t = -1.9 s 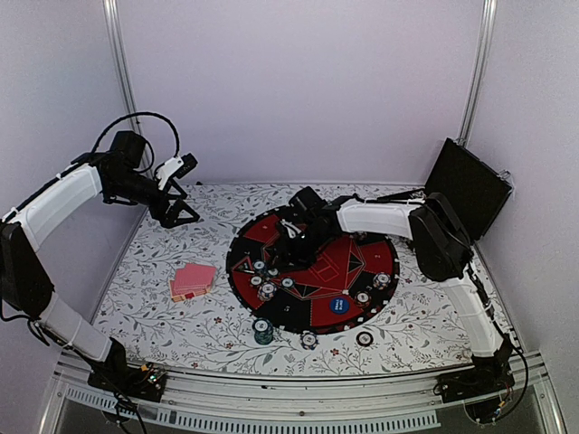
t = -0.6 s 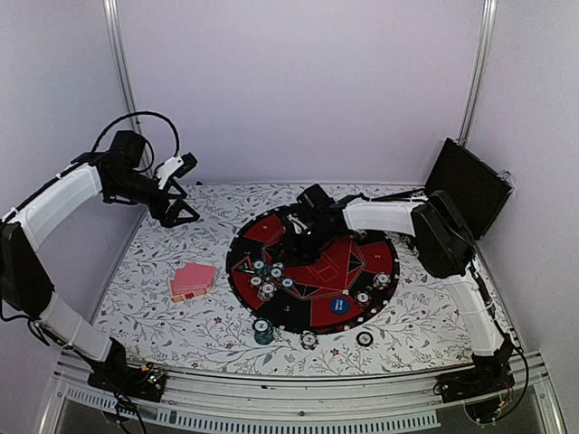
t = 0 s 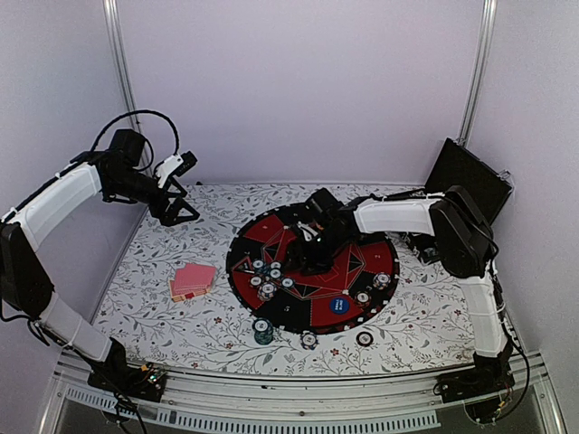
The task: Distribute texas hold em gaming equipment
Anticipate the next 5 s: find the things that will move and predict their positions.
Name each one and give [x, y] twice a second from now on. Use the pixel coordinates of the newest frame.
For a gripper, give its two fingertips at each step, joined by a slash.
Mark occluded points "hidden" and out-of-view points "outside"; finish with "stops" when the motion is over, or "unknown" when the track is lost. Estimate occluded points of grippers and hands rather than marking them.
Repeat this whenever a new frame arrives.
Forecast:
green poker chip stack: [261, 326] [261, 326] [261, 326] [261, 326] [262, 326] [265, 325] [282, 318] [300, 311] [328, 315] [336, 317] [336, 316]
robot's right gripper: [280, 272]/[300, 275] [254, 308]/[282, 296] [250, 326]/[278, 307] [249, 336]/[272, 318] [255, 339]/[274, 322] [257, 336]/[271, 324] [259, 333]/[271, 322] [284, 312]/[297, 303] [330, 322]/[343, 315] [328, 320]/[342, 314] [320, 308]/[340, 299]

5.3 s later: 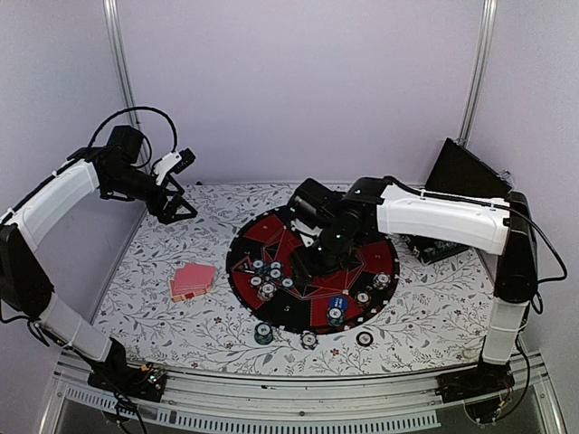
green poker chip stack: [263, 332] [263, 332] [263, 332] [263, 332] [263, 332] [264, 329] [279, 300] [315, 241] [333, 233] stops
robot's left gripper: [183, 193]/[195, 214] [182, 193]/[195, 213] [182, 192]/[195, 213] [182, 193]/[195, 214] [180, 195]/[194, 217] [180, 203]/[193, 225] [179, 205]/[192, 227] [180, 208]/[192, 231] [182, 231]/[190, 256] [183, 243]/[189, 268] [183, 243]/[189, 269]
robot's right gripper: [293, 283]/[317, 274] [251, 322]/[277, 305] [249, 335]/[273, 317] [253, 342]/[271, 326] [257, 338]/[269, 327] [261, 337]/[273, 326] [264, 302]/[277, 294] [310, 238]/[324, 234] [328, 235]/[340, 232] [327, 238]/[338, 235] [327, 228]/[339, 226]

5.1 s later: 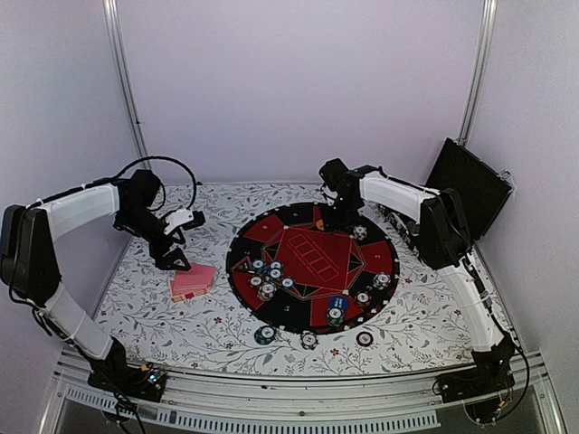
robot's left gripper: [183, 243]/[189, 269] [183, 242]/[189, 268] [183, 240]/[188, 267] [186, 252]/[186, 282] [193, 259]/[189, 289] [202, 261]/[195, 289] [201, 263]/[196, 290] [197, 269]/[194, 295] [194, 270]/[191, 296] [194, 273]/[191, 296] [193, 275]/[192, 297]
robot's right gripper: [328, 228]/[339, 225] [326, 233]/[341, 229] [324, 229]/[343, 225] [315, 198]/[340, 195] [295, 218]/[322, 216] [296, 220]/[324, 219] [298, 223]/[324, 221] [299, 226]/[325, 224] stops

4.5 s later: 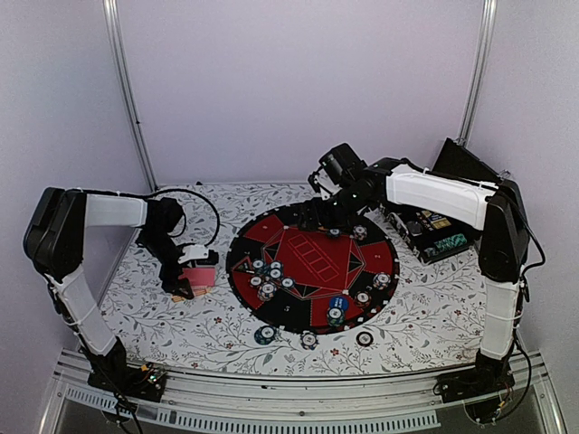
red-backed card deck: [196, 278] [196, 278] [198, 280] [199, 281] [200, 281] [200, 280] [201, 278] [202, 276] [207, 269] [211, 261] [214, 258]
playing card box: [190, 288] [190, 288] [190, 290] [190, 292] [191, 292] [191, 291] [192, 290] [193, 288] [198, 282] [202, 277] [205, 275]
red-backed playing card: [198, 277] [198, 278] [199, 279] [201, 280] [201, 280] [201, 279] [202, 277] [203, 275] [208, 268] [212, 261] [215, 257]
robot's left gripper: [194, 273]/[191, 297] [193, 275]/[192, 296] [194, 276]/[193, 295] [195, 275]/[192, 301] [194, 277]/[192, 299] [193, 278]/[191, 296] [194, 276]/[192, 293] [195, 274]/[193, 292] [200, 264]/[199, 282] [206, 259]/[204, 277] [208, 259]/[206, 277]
robot's right gripper: [300, 228]/[324, 226] [301, 230]/[325, 228] [300, 229]/[324, 227] [299, 232]/[322, 232] [297, 234]/[319, 234] [297, 233]/[319, 233] [297, 235]/[319, 236] [290, 241]/[312, 243] [260, 237]/[278, 248] [238, 259]/[255, 273] [232, 257]/[246, 273]

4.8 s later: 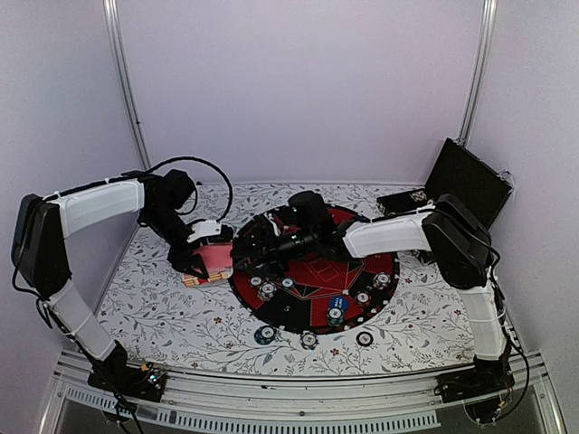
red-backed card deck: [214, 257] [214, 259] [214, 261] [214, 262] [215, 262] [215, 262] [215, 264] [218, 266] [222, 269] stops
playing card box: [205, 274] [205, 276] [204, 277] [205, 277] [206, 276] [206, 276] [207, 278] [211, 282] [216, 288] [220, 292] [220, 292]
red-backed playing card: [215, 256] [215, 258] [214, 260] [215, 261] [216, 261] [216, 261] [215, 263] [218, 265] [223, 267] stops
robot's left gripper: [209, 259]/[207, 277] [208, 262]/[205, 280] [208, 262]/[206, 280] [208, 262]/[206, 280] [209, 260]/[208, 278] [209, 260]/[209, 278] [209, 261]/[209, 279] [210, 261]/[208, 290] [213, 251]/[212, 281] [222, 250]/[218, 281] [223, 250]/[219, 282]
robot's right gripper: [233, 254]/[247, 271] [231, 256]/[242, 273] [225, 252]/[234, 270] [221, 255]/[229, 272] [220, 257]/[227, 272] [218, 261]/[223, 273] [219, 266]/[221, 270] [219, 268]/[221, 273] [234, 272]/[236, 276] [232, 272]/[234, 277] [228, 266]/[230, 270]

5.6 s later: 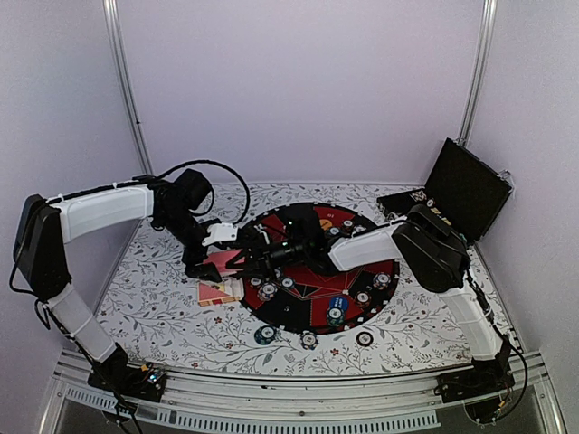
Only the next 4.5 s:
red-backed playing card: [224, 262] [224, 262] [224, 261] [225, 260] [226, 259] [228, 258] [230, 259] [233, 260] [237, 261] [260, 248]
robot's right gripper: [228, 268]/[230, 272] [228, 267]/[230, 271] [228, 266]/[230, 270] [223, 258]/[228, 271] [224, 256]/[229, 266] [228, 258]/[231, 264] [232, 260]/[235, 268] [239, 261]/[242, 267] [246, 262]/[247, 264] [270, 258]/[270, 259]

